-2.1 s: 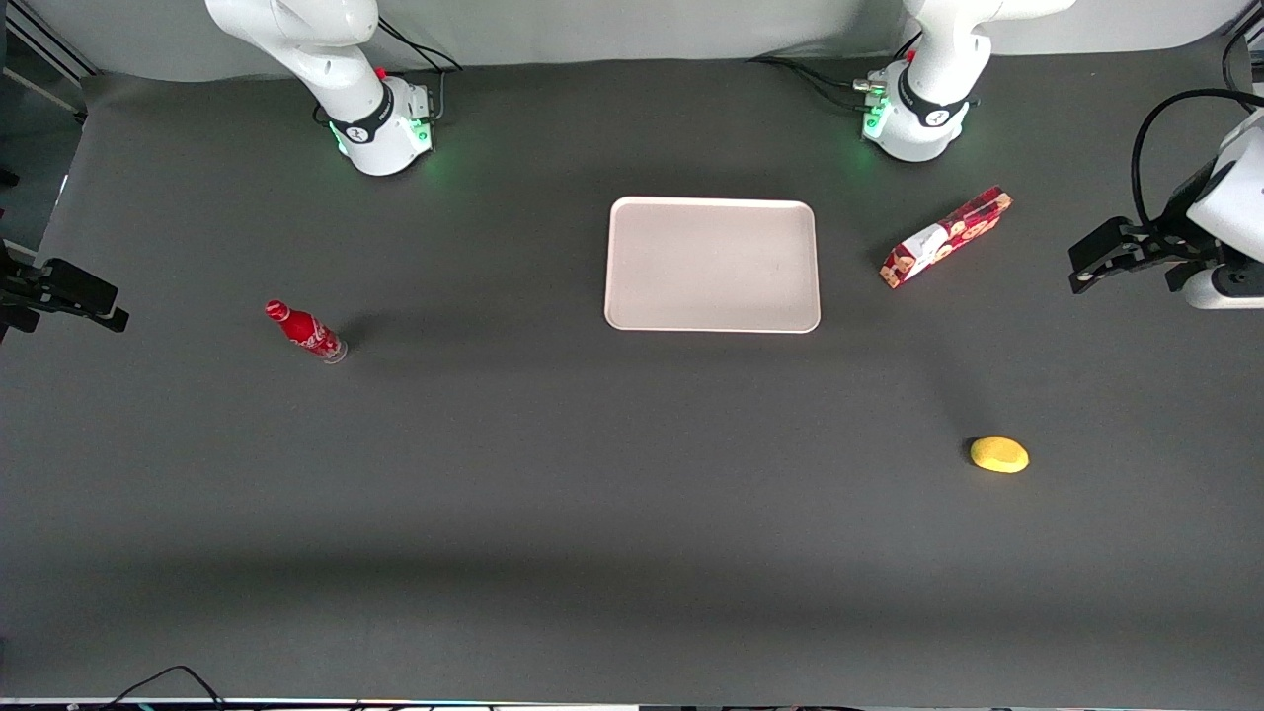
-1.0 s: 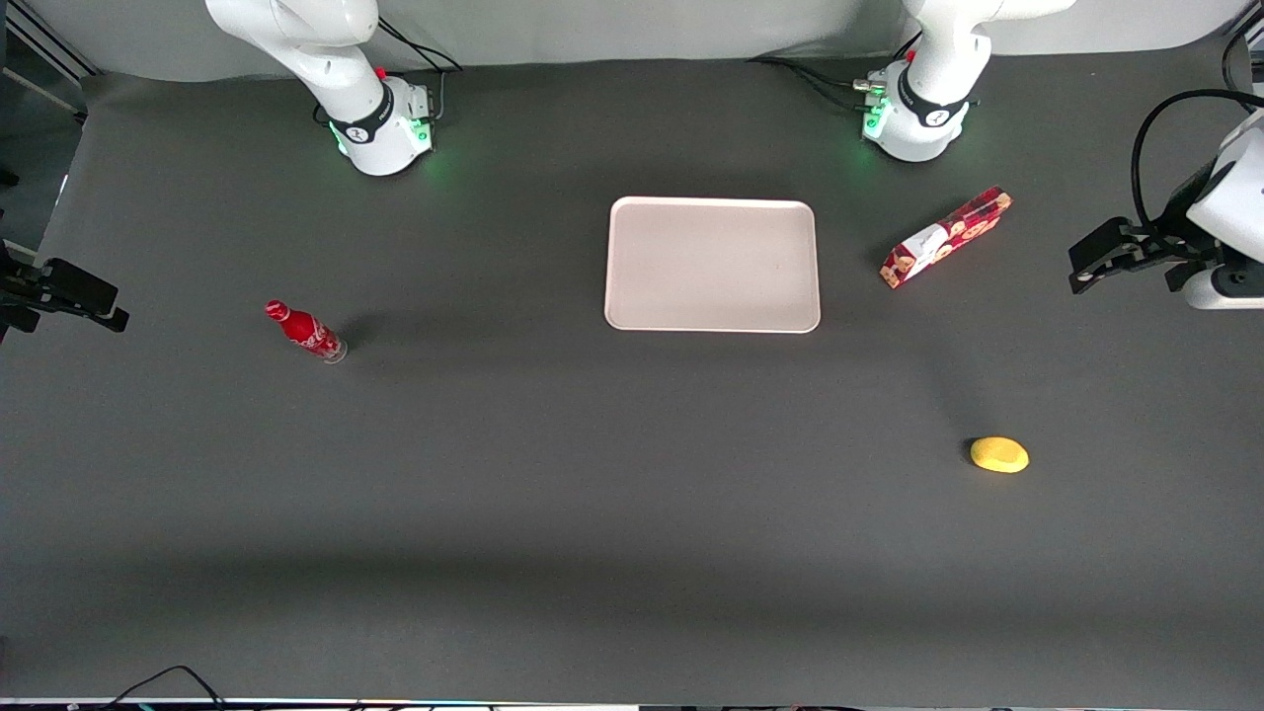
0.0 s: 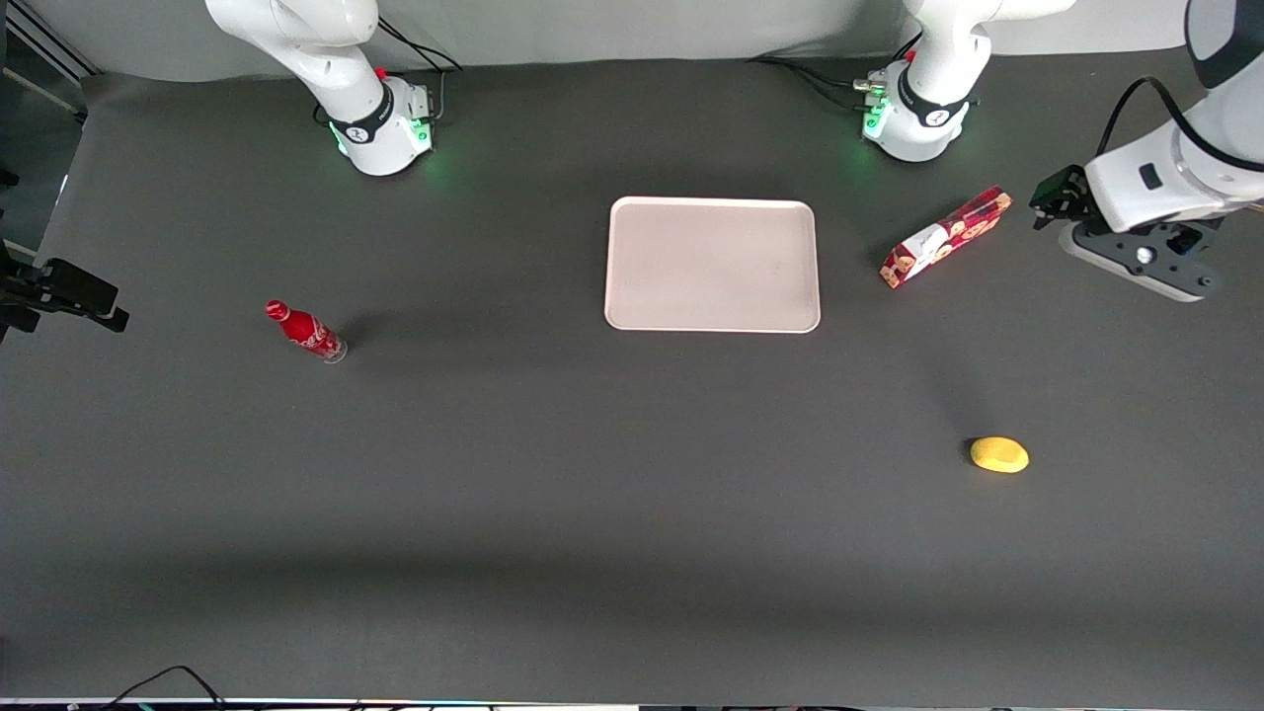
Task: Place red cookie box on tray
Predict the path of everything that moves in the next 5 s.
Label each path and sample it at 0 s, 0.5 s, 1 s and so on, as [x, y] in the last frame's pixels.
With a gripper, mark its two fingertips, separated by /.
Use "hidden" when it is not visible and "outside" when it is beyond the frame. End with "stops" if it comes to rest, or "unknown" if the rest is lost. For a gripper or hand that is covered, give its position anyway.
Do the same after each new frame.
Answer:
red cookie box: [946, 237] [946, 237] [946, 237] [946, 237] [946, 237] [946, 237] [946, 237] [946, 237] [960, 261] [977, 286] [991, 281]
gripper: [1043, 222]/[1119, 254] [1020, 190]/[1075, 227] [979, 182]/[1024, 219] [966, 191]/[1006, 228] [952, 213]/[988, 249] [945, 209]/[979, 245] [937, 201]/[968, 237] [939, 210]/[961, 236] [950, 229]/[953, 233] [987, 279]/[989, 281] [1083, 264]/[1087, 267]

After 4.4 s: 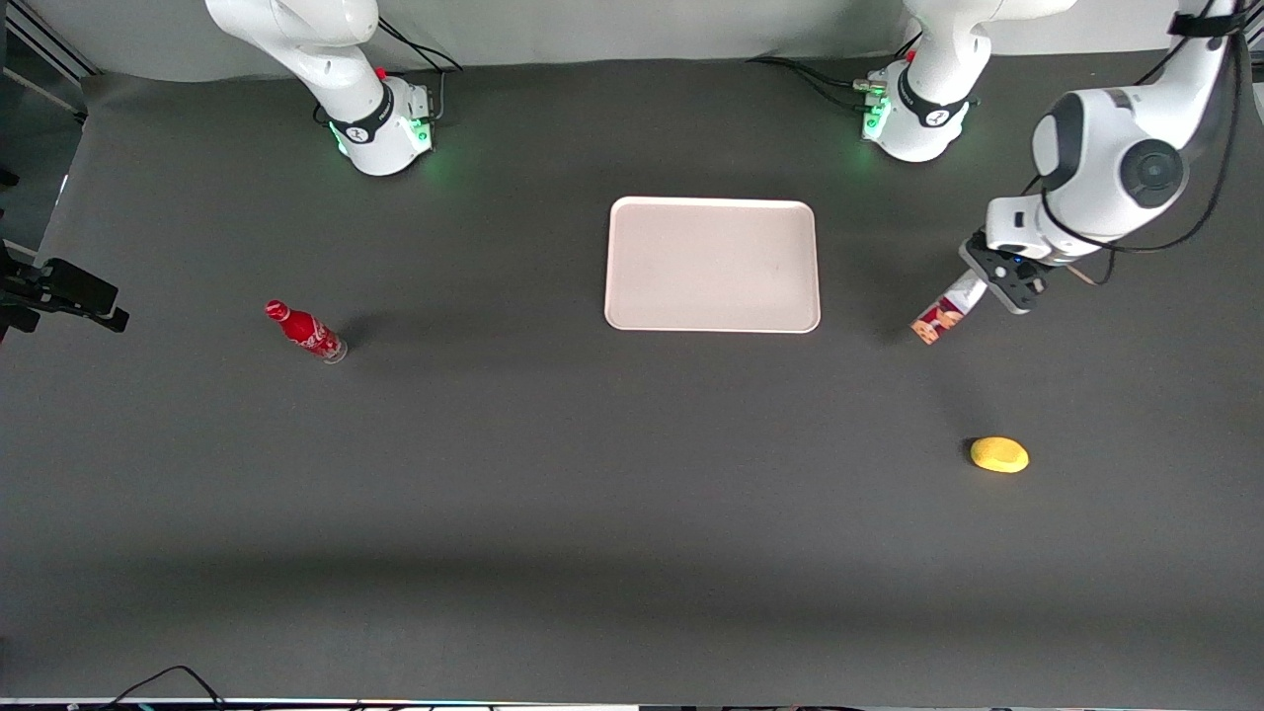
red cookie box: [976, 286] [989, 281] [1003, 277] [968, 272] [897, 267] [826, 263] [796, 259] stops
gripper: [980, 273]/[982, 276] [1074, 270]/[1077, 273] [1085, 250]/[1089, 253] [899, 220]/[903, 220] [792, 231]/[796, 231] [801, 248]/[804, 248] [789, 254]/[792, 254] [787, 249]/[790, 249] [782, 247]/[797, 247] [764, 247]/[813, 247] [804, 253]/[862, 256]

